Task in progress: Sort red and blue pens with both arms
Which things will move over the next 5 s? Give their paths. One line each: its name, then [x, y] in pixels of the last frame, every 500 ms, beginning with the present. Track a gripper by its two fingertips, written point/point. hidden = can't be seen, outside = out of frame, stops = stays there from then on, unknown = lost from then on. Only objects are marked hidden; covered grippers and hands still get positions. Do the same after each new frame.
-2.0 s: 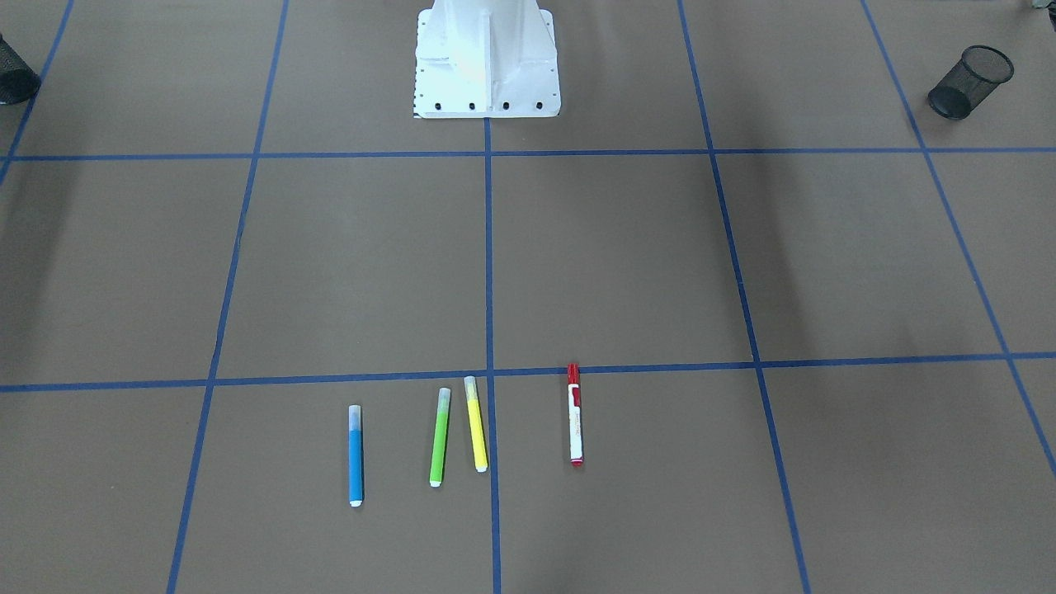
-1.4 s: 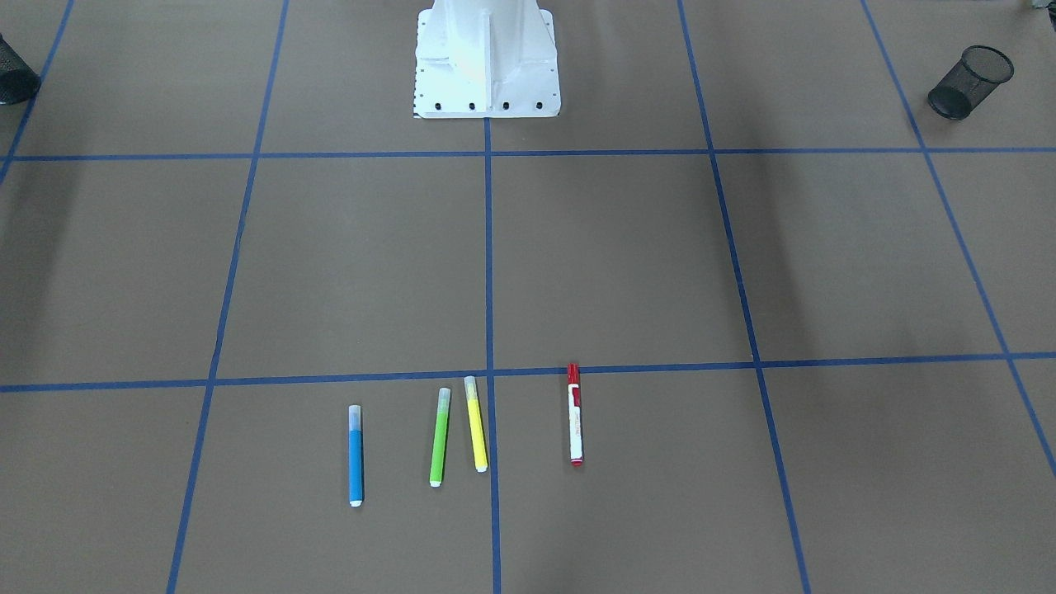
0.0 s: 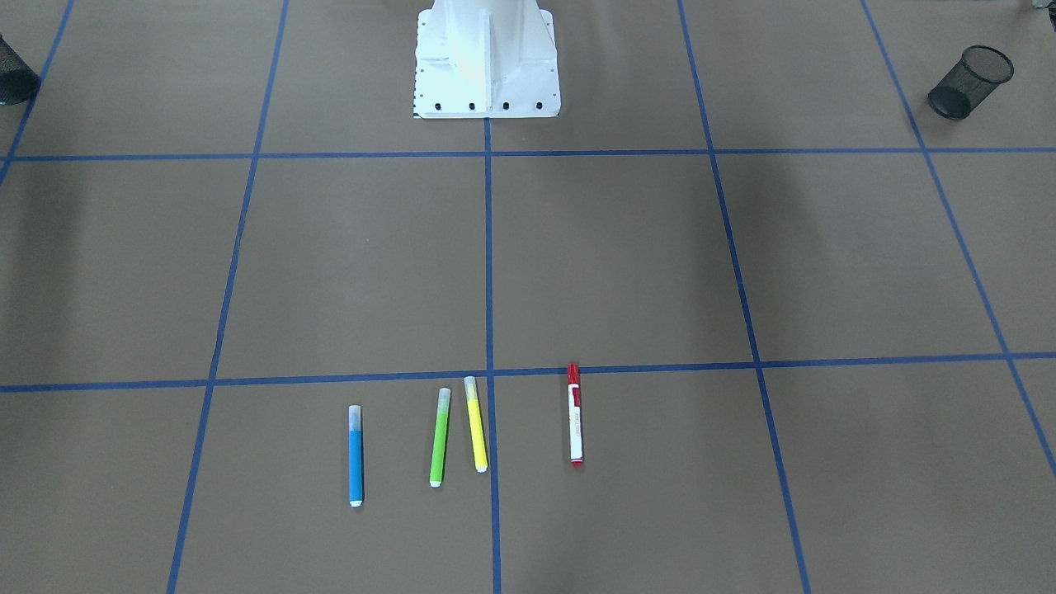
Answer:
red and white marker: [574, 414] [574, 414] [574, 414] [574, 414] [574, 414] [574, 414] [574, 414] [593, 418] [637, 427] [680, 436] [807, 379]
robot's left gripper: outside [1028, 339]/[948, 326] [780, 394]/[709, 384] [649, 415]/[585, 410] [610, 408]/[552, 405] [592, 399]/[545, 396] [588, 395]/[546, 393] [575, 395]/[559, 395] [578, 402]/[566, 402] [644, 408]/[632, 409] [787, 377]/[776, 380]
robot's right gripper: outside outside outside outside [44, 320]/outside [85, 343]/[7, 352] [91, 347]/[13, 357] [92, 347]/[14, 357] [95, 352]/[16, 363] [186, 405]/[107, 413] [329, 411]/[259, 414]

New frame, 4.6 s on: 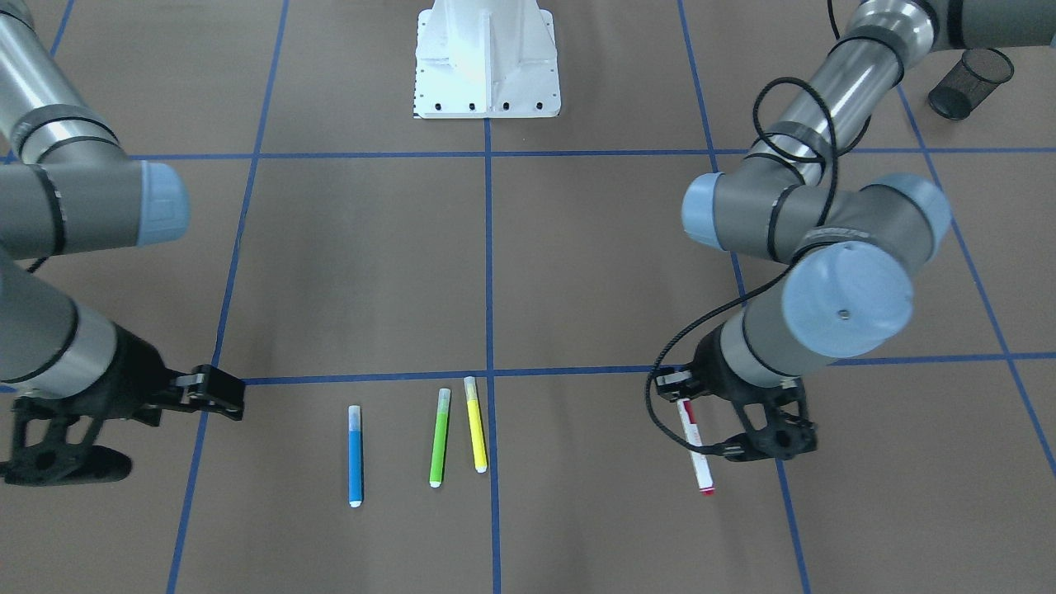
red and white marker: [693, 439] [854, 354] hidden hidden hidden hidden hidden hidden hidden hidden hidden
blue marker: [355, 455] [355, 455] [355, 455] [355, 455] [355, 455] [355, 455] [355, 455] [347, 461] [330, 474] [313, 486] [255, 492]
robot's left gripper: [680, 407]/[668, 409] [825, 344]/[813, 347] [993, 245]/[980, 247] outside outside outside outside outside outside outside outside
robot's right gripper: [239, 412]/[162, 418] [344, 411]/[275, 414] [367, 415]/[301, 417] [365, 425]/[301, 427] [369, 428]/[308, 430] [380, 421]/[326, 424] [377, 421]/[332, 424] [371, 422]/[338, 424] [363, 424]/[346, 425] [335, 441]/[323, 442] [280, 466]/[267, 467]

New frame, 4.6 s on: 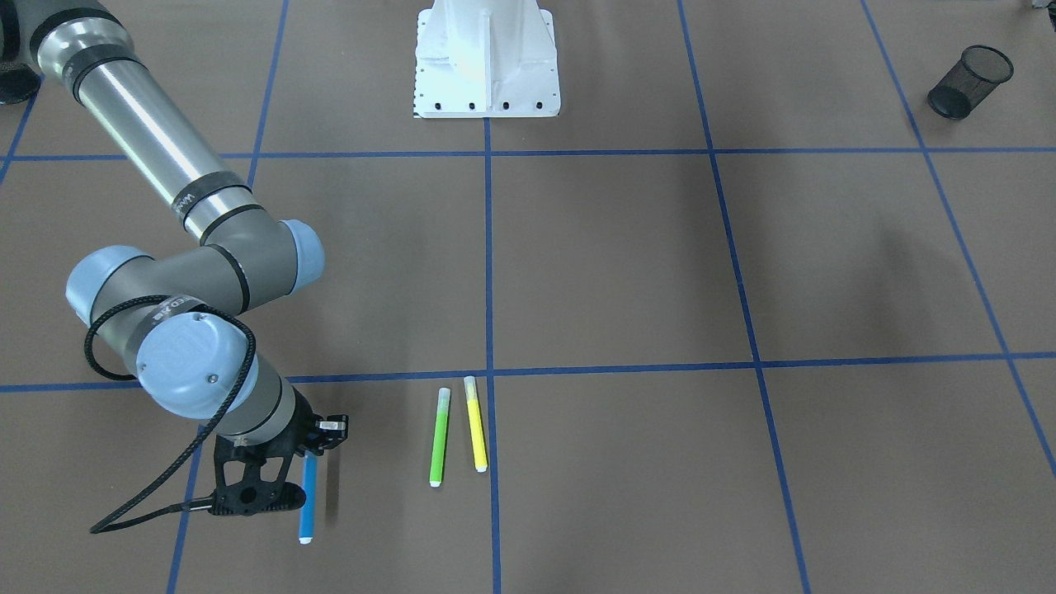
red and white marker: hidden hidden hidden [1021, 31] [1006, 24] [1007, 28] [1009, 33] [1010, 35] [1005, 34] [996, 39] [980, 60]
blue marker: [309, 490] [234, 493] [159, 496] [104, 498] hidden hidden hidden hidden hidden hidden hidden
robot's left gripper: outside [1054, 33]/[1049, 39] [1013, 30]/[1012, 37] [1003, 27]/[1003, 34] [991, 21]/[992, 28] [982, 20]/[983, 28] [990, 29]/[991, 36] [997, 33]/[998, 40] [991, 30]/[992, 37] [984, 28]/[985, 35] [985, 20]/[991, 46]
robot's right gripper: [321, 449]/[308, 450] [259, 470]/[246, 471] [197, 463]/[183, 464] [90, 447]/[74, 450] outside outside outside outside outside outside outside

